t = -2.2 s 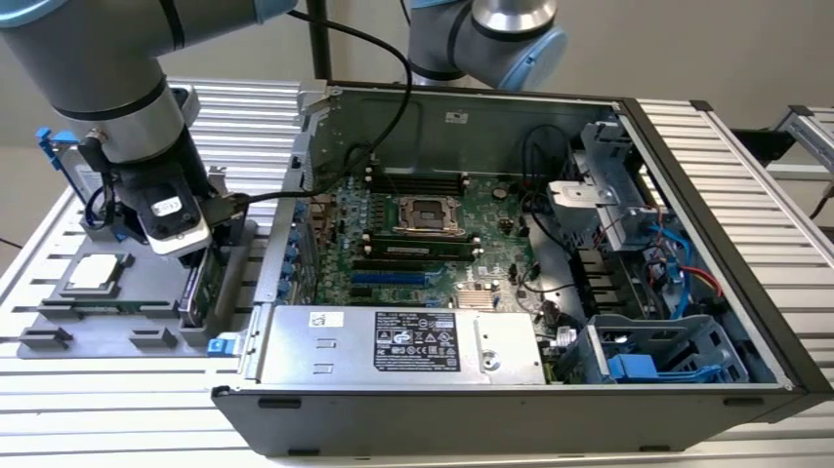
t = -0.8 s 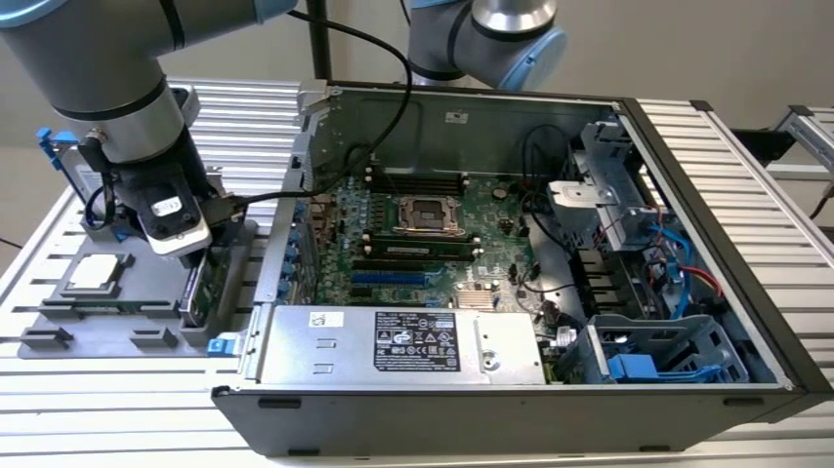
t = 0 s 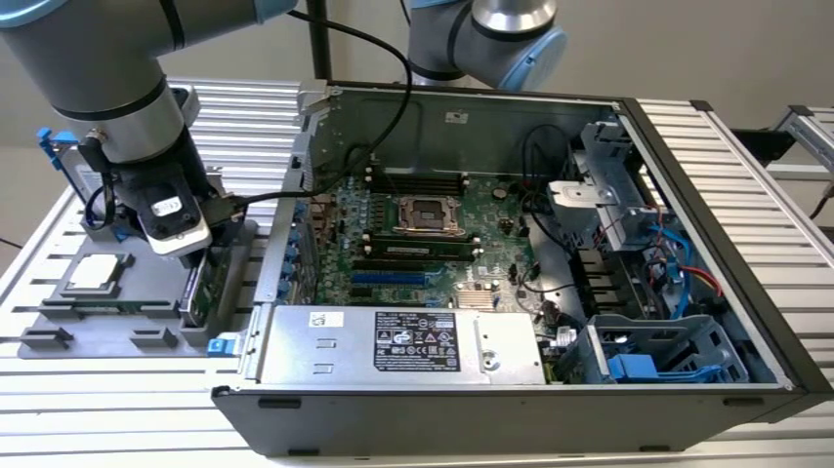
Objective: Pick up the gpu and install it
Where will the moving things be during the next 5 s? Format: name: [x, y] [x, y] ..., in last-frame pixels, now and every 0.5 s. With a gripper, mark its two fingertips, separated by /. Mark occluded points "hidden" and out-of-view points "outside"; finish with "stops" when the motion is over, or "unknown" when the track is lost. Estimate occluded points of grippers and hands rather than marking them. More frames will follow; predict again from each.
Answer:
gripper: [208, 263]/[208, 263] [208, 263]/[208, 263] [208, 263]/[208, 263] [207, 259]/[207, 259] [206, 257]/[206, 257] [204, 254]/[204, 254] [204, 253]/[204, 253] [202, 250]/[202, 250] stops

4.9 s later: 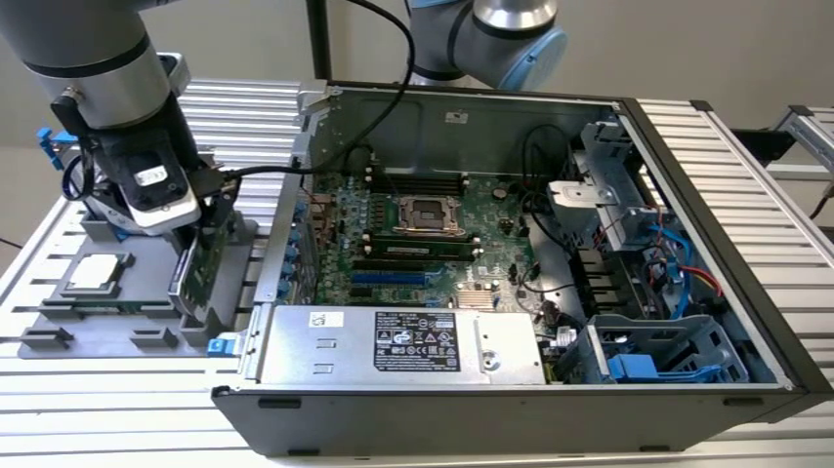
green graphics card: [199, 261] [199, 260] [199, 259] [198, 257] [198, 256] [197, 255] [195, 252] [195, 250] [193, 247] stops
gripper: [200, 246]/[200, 246] [200, 245]/[200, 245] [199, 244]/[199, 244] [198, 242]/[198, 242] [198, 241]/[198, 241] [197, 239]/[197, 239] [196, 236]/[196, 236] [194, 233]/[194, 233] [193, 231]/[193, 231] stops

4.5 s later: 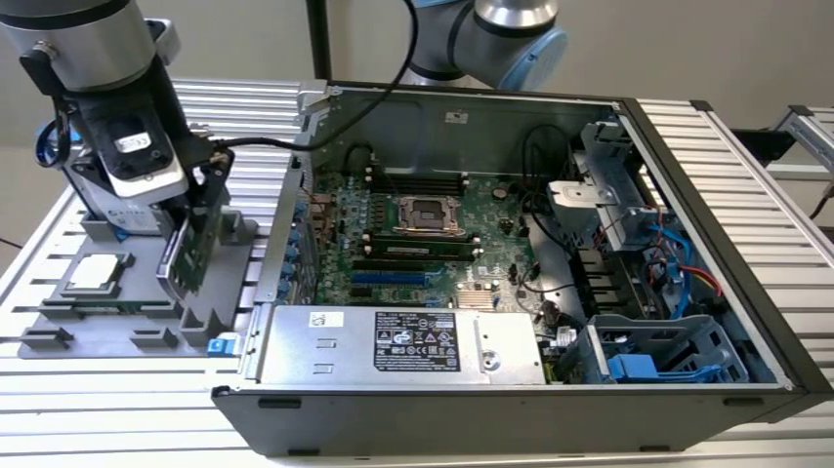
green graphics card: [192, 244] [190, 241] [189, 238] [188, 235] [187, 232] [185, 227] [183, 222] [181, 216] [178, 211] [176, 206] [173, 200]
gripper: [192, 228]/[192, 228] [190, 225]/[190, 225] [189, 223]/[189, 223] [188, 219]/[188, 219] [186, 216]/[186, 216] [184, 212]/[184, 212] [182, 207]/[182, 207] [179, 201]/[179, 201] [177, 196]/[177, 196] [174, 191]/[174, 191] [172, 186]/[172, 186]

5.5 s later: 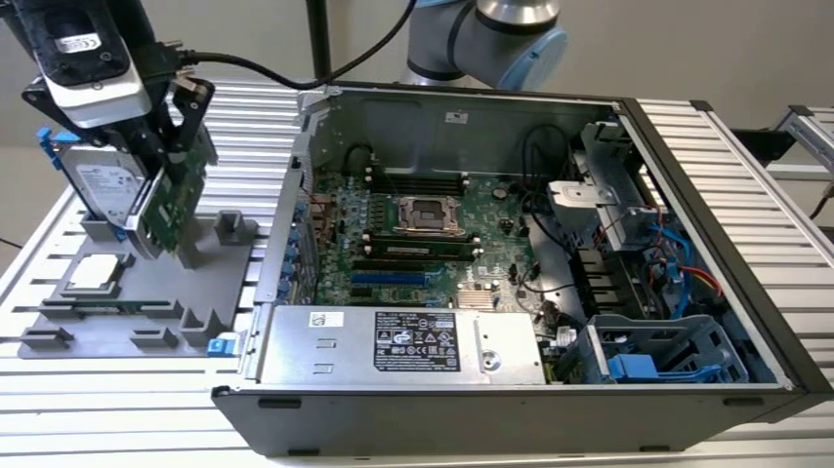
green graphics card: [171, 194] [167, 186] [164, 178] [160, 172] [157, 166] [155, 161] [153, 157] [151, 152] stops
gripper: [169, 180]/[169, 180] [166, 174]/[166, 174] [162, 167]/[162, 167] [159, 160]/[159, 160] [156, 154]/[156, 154] [153, 147]/[153, 147] [150, 140]/[150, 140] [147, 135]/[147, 135] stops

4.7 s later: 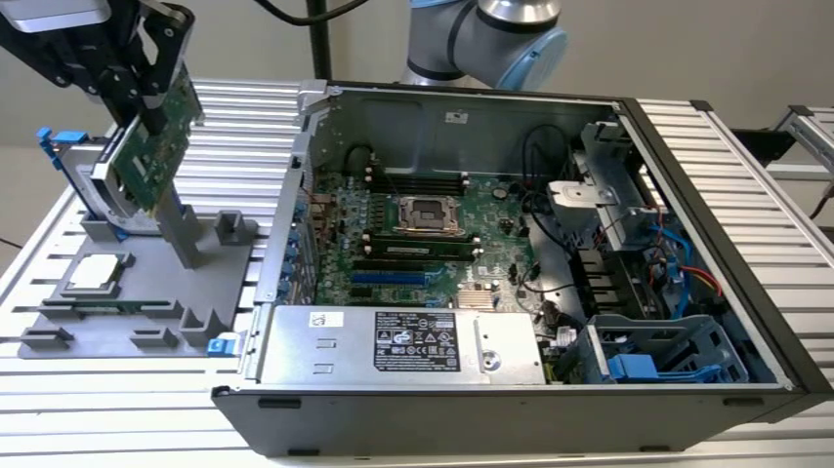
green graphics card: [149, 147] [153, 148] [157, 149] [160, 149] [159, 148] [158, 146] [158, 146] [159, 146] [167, 147] [177, 148] [188, 149]
gripper: [146, 131]/[146, 131] [151, 131]/[151, 131] [156, 131]/[156, 131] [160, 131]/[160, 131] [160, 131]/[160, 131] [158, 128]/[158, 128] [156, 129]/[156, 129] [159, 129]/[159, 129] [167, 129]/[167, 129] [177, 130]/[177, 130] [188, 130]/[188, 130]

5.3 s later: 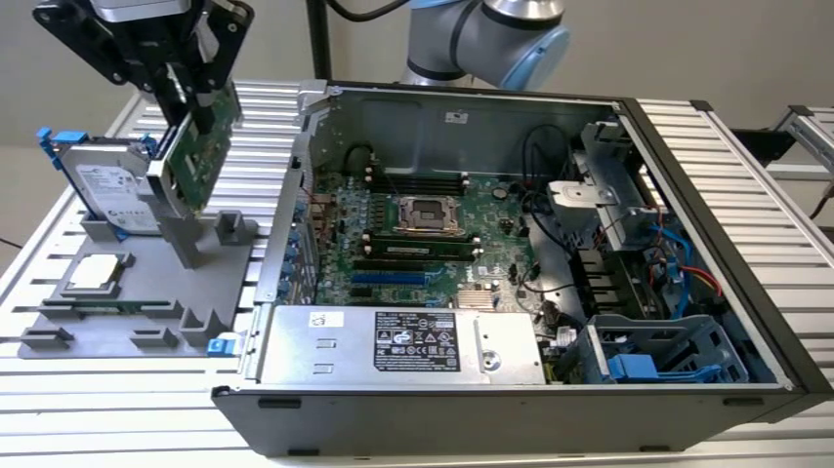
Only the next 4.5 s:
green graphics card: [194, 149] [205, 149] [216, 149] [227, 149] [237, 149] [246, 149] [255, 149] [266, 149] [278, 149] [287, 149]
gripper: [195, 130]/[195, 130] [206, 130]/[206, 130] [216, 130]/[216, 130] [227, 131]/[227, 131] [238, 131]/[238, 131] [248, 131]/[248, 131] [258, 131]/[258, 131] [269, 131]/[269, 131] [280, 131]/[280, 131] [292, 131]/[292, 131]

